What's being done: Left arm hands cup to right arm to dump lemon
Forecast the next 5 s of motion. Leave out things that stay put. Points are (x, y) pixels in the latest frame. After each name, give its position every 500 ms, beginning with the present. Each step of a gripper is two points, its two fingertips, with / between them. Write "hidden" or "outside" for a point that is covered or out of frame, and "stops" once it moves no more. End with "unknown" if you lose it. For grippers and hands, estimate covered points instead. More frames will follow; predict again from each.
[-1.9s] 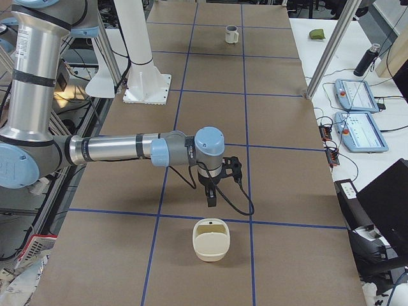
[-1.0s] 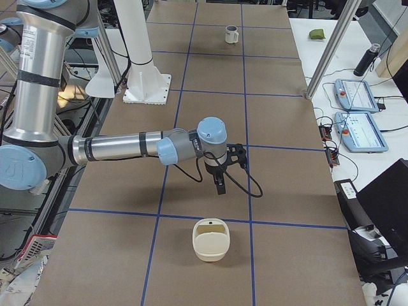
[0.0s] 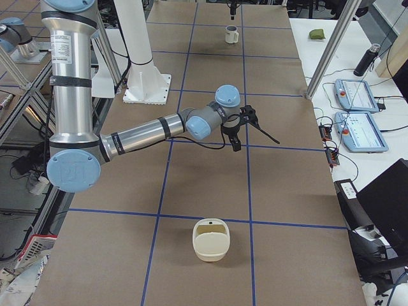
white mug: (231, 34) (231, 34) (231, 35) (231, 35) (233, 33) (246, 31) (257, 31) (261, 41) (259, 48) (256, 55) (251, 58)
robot's left gripper: (234, 16)/(232, 21) (233, 23)/(232, 28) (232, 28)/(231, 30) (231, 29)/(231, 29) (233, 28)/(233, 28) (246, 25)/(246, 25) (256, 25)/(256, 25) (256, 35)/(257, 35) (255, 43)/(256, 43) (250, 50)/(251, 50) (242, 54)/(243, 54)
robot's right gripper: (228, 134)/(236, 150) (228, 132)/(236, 148) (229, 132)/(236, 148) (229, 131)/(236, 147) (238, 119)/(247, 134) (248, 105)/(258, 117) (250, 85)/(262, 94) (247, 73)/(259, 80) (239, 66)/(250, 71) (237, 63)/(247, 67) (236, 61)/(246, 66)

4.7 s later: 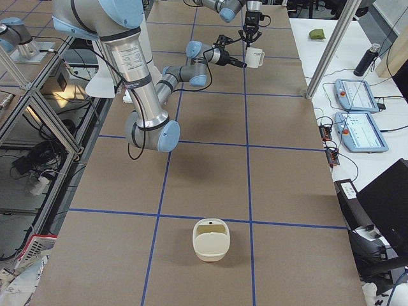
white mug: (254, 57) (250, 58) (245, 59) (240, 60) (240, 60) (240, 60) (244, 62) (251, 70) (256, 85) (249, 99) (242, 113)
robot's left gripper: (247, 52)/(248, 52) (239, 55)/(240, 55) (234, 55)/(235, 55) (233, 55)/(233, 55) (231, 54)/(234, 55) (230, 43)/(243, 46) (238, 36)/(250, 37) (240, 35)/(249, 36) (244, 32)/(246, 35) (247, 17)/(245, 22) (246, 13)/(245, 18)
robot's right gripper: (236, 62)/(246, 66) (236, 62)/(246, 66) (236, 62)/(246, 67) (237, 63)/(246, 67) (236, 63)/(245, 66) (236, 63)/(245, 67) (241, 64)/(250, 69) (249, 74)/(258, 81) (254, 87)/(263, 96) (249, 96)/(258, 107) (237, 113)/(245, 127)

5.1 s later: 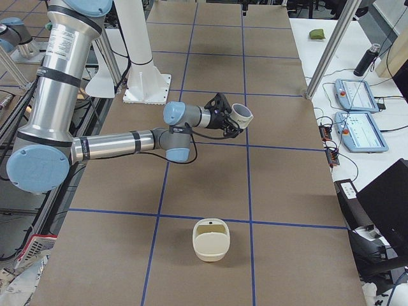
white mug: (240, 116) (233, 143) (225, 171) (214, 193) (210, 195) (207, 197) (204, 197) (202, 197) (201, 199) (205, 194) (210, 187)
yellow lemon: hidden hidden (222, 172) (211, 194) hidden hidden hidden (205, 234) hidden hidden hidden
robot's right gripper: (235, 116)/(243, 131) (228, 141)/(233, 160) (224, 161)/(225, 182) (216, 178)/(214, 196) (216, 182)/(212, 195) (214, 188)/(210, 195) (212, 191)/(208, 190) (209, 192)/(205, 186) (209, 197)/(205, 188) (212, 192)/(209, 186) (215, 180)/(213, 184)

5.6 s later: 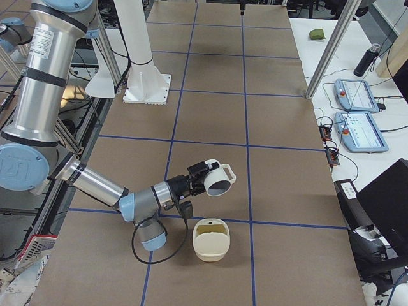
white mug: (217, 178) (224, 168) (231, 158) (245, 140) (260, 119) (274, 99) (267, 89) (259, 79) (252, 69) (249, 64) (247, 60)
robot's left gripper: (244, 12)/(242, 17) (243, 12)/(242, 17) (244, 12)/(243, 17) (245, 13)/(243, 17) (246, 15)/(246, 17) (241, 26)/(244, 28) (244, 37)/(250, 40) (248, 41)/(255, 44) (248, 44)/(255, 47) (247, 47)/(254, 50) (245, 51)/(251, 53)
robot's right gripper: (221, 158)/(221, 175) (220, 153)/(223, 173) (222, 155)/(229, 172) (241, 139)/(253, 152) (259, 117)/(272, 128) (266, 100)/(279, 110) (267, 91)/(278, 100) (260, 83)/(269, 90) (249, 72)/(257, 77) (245, 65)/(252, 70) (245, 62)/(252, 67)

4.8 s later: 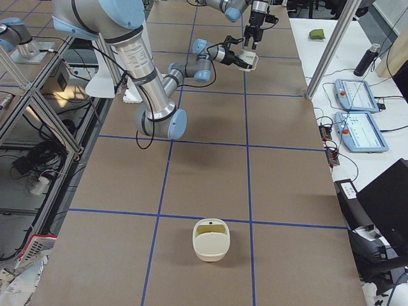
robot's right gripper: (245, 63)/(252, 67) (245, 62)/(252, 67) (246, 62)/(253, 67) (246, 62)/(253, 67) (246, 62)/(253, 67) (245, 60)/(253, 66) (242, 57)/(250, 63) (235, 54)/(243, 60) (235, 57)/(243, 63) (247, 69)/(255, 77) (250, 86)/(257, 97)

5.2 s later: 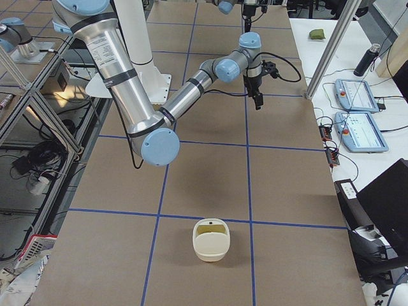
robot's left gripper: (246, 41)/(246, 41) (241, 29)/(241, 30) (234, 26)/(234, 26) (233, 27)/(233, 27) (233, 27)/(232, 29) (236, 19)/(233, 24) (238, 1)/(235, 6) outside outside stops
robot's right gripper: (251, 96)/(258, 108) (251, 119)/(257, 133) (250, 140)/(257, 156) (248, 150)/(255, 167) (246, 153)/(253, 170) (243, 157)/(250, 175) (239, 166)/(245, 184) (234, 175)/(238, 194) (227, 182)/(230, 202) (220, 188)/(223, 208) (220, 187)/(223, 208)

